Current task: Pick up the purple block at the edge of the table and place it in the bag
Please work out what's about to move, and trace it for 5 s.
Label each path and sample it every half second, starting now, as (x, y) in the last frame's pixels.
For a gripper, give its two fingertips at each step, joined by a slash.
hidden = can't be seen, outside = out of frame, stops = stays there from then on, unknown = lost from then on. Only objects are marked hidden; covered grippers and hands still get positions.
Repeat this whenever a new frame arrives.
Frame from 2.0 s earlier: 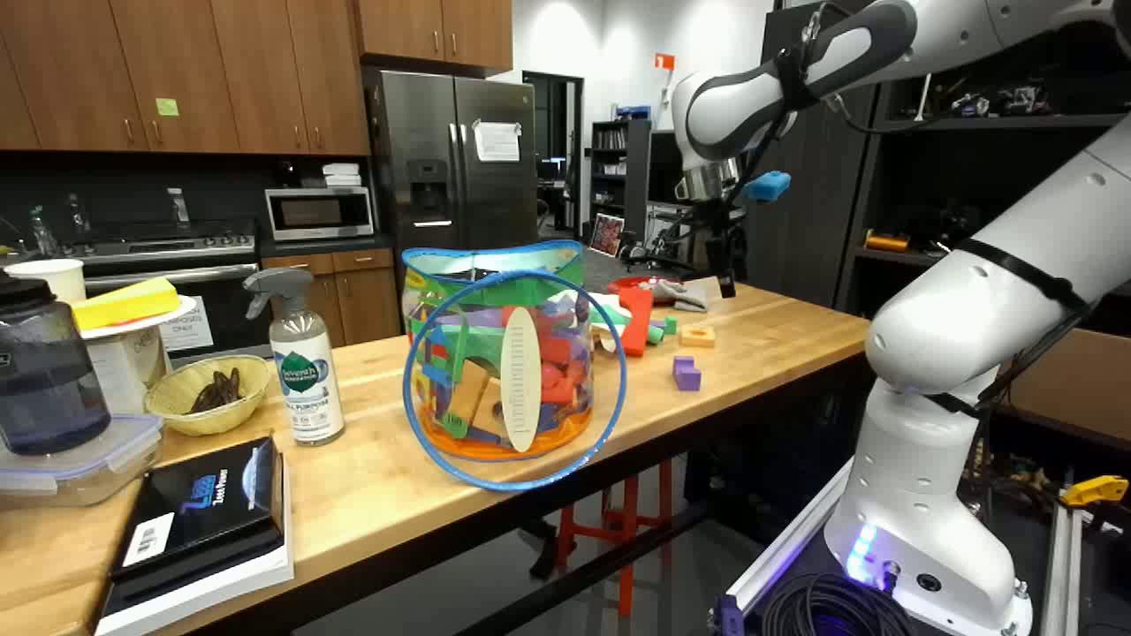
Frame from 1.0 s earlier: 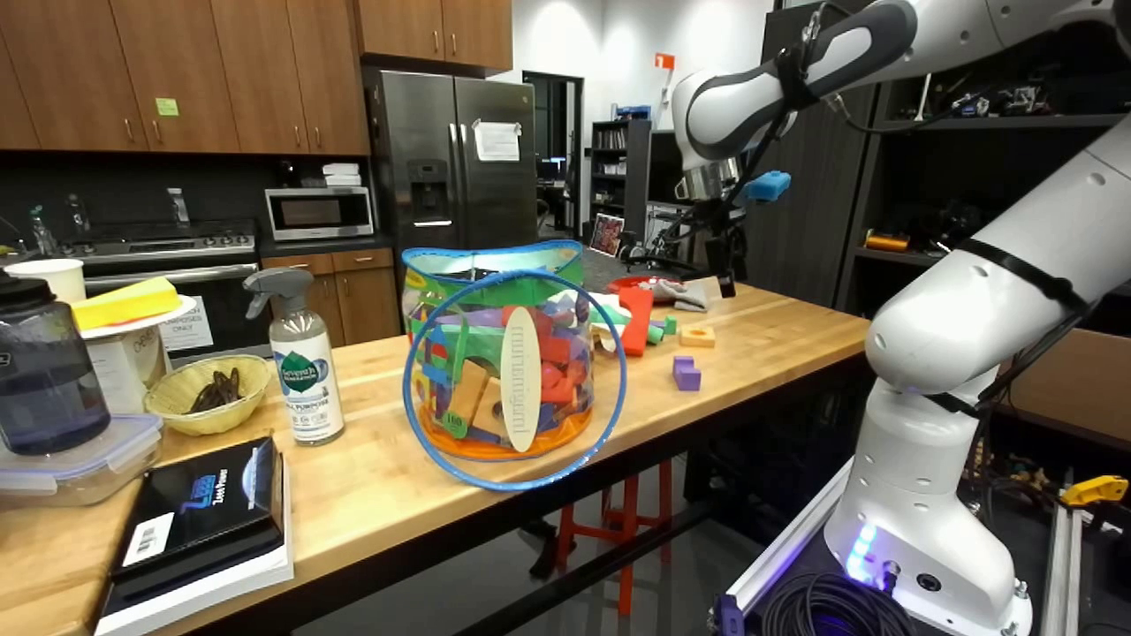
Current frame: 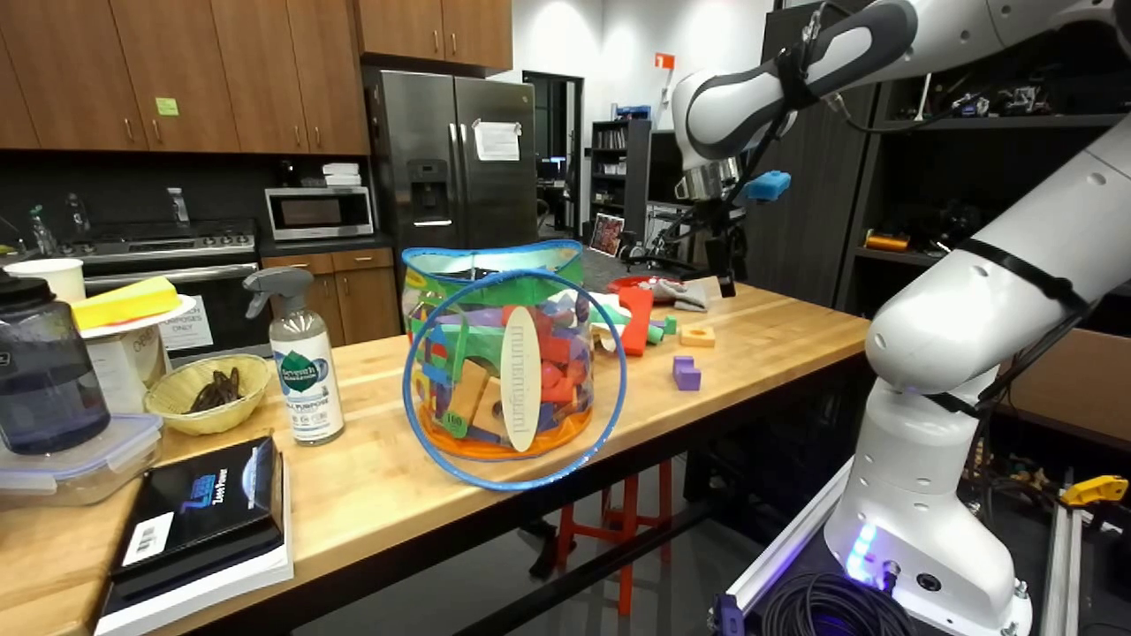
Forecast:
gripper: (741, 282)/(729, 298) (741, 282)/(729, 298) (741, 282)/(729, 298) (741, 282)/(729, 298) (741, 282)/(729, 298) (736, 282)/(725, 299) (733, 300)/(722, 320) (730, 305)/(718, 333) (715, 309)/(697, 339) (708, 335)/(688, 366) (705, 351)/(685, 381)

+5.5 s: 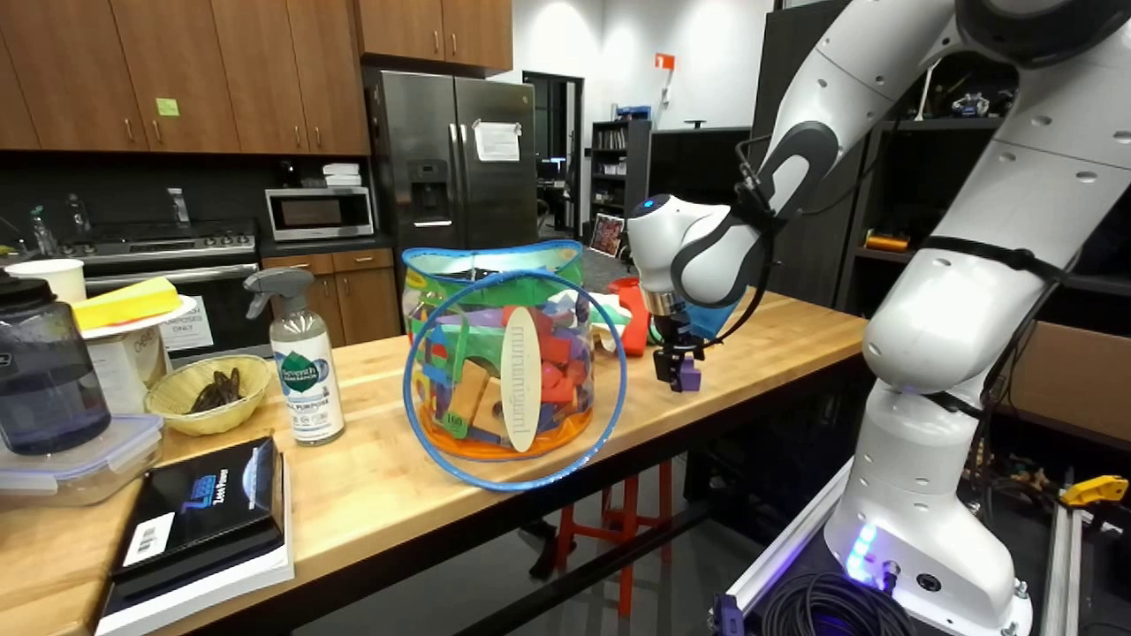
purple block: (686, 373) (686, 373) (683, 374) (686, 369) (691, 337) (677, 297) (637, 256) (619, 229) (591, 205) (560, 204) (529, 202)
gripper: (697, 361)/(677, 390) (695, 373)/(681, 395) (691, 377)/(684, 388) (693, 374)/(688, 384) (699, 341)/(696, 350) (691, 303)/(690, 311) (653, 264)/(652, 270) (632, 230)/(632, 236) (605, 209)/(606, 214) (571, 195)/(574, 201) (530, 189)/(535, 195)

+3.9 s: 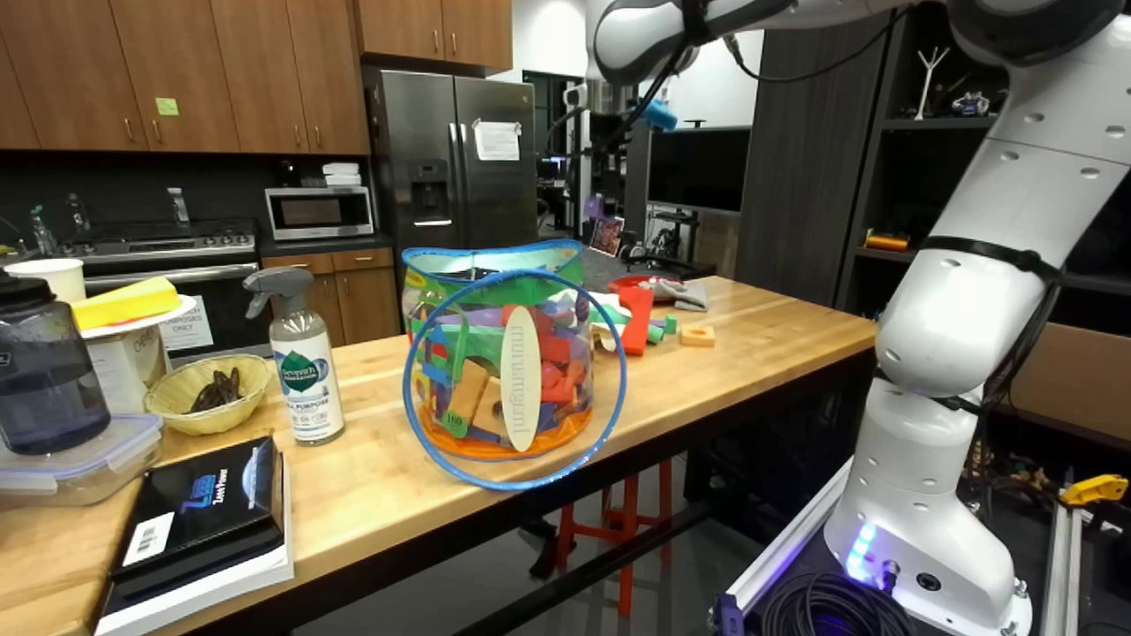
purple block: (596, 205) (564, 204) (533, 203) (503, 203) (502, 232) (506, 258) stops
gripper: (609, 211)/(610, 216) (576, 197)/(579, 203) (535, 188)/(539, 194) (516, 205)/(523, 211) (512, 227)/(519, 233) (511, 232)/(524, 242) (511, 232)/(524, 242) (511, 230)/(530, 245) (519, 233)/(538, 248) (530, 224)/(545, 240) (556, 226)/(567, 243)

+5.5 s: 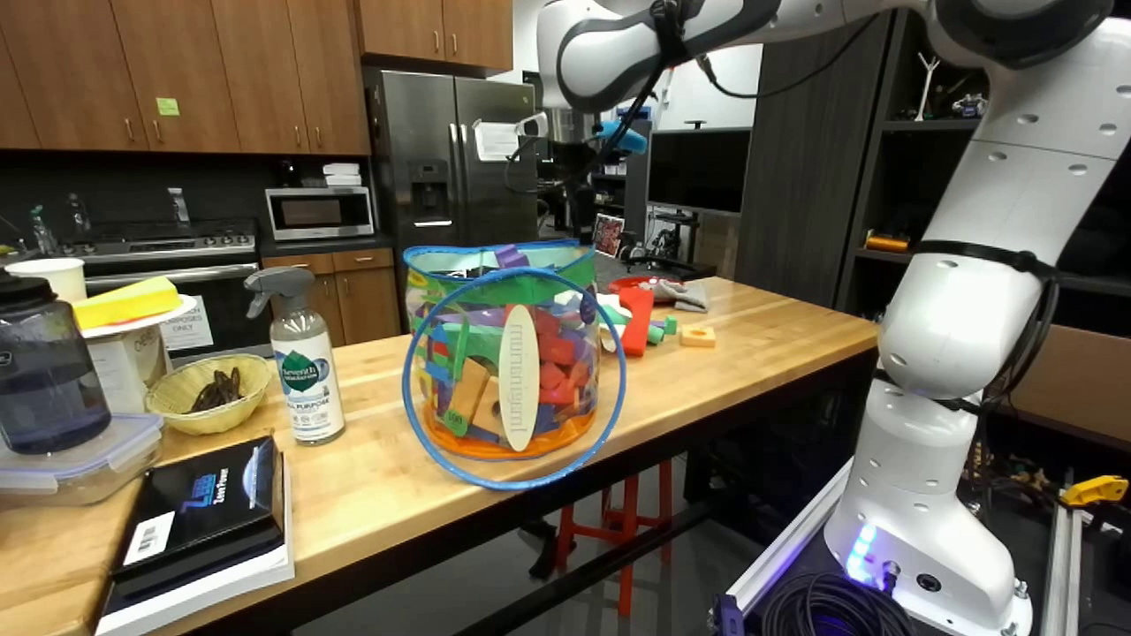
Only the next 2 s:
gripper: (577, 227)/(586, 245) (586, 219)/(594, 237) (603, 218)/(608, 237) (646, 257)/(651, 276) (696, 286)/(705, 308)

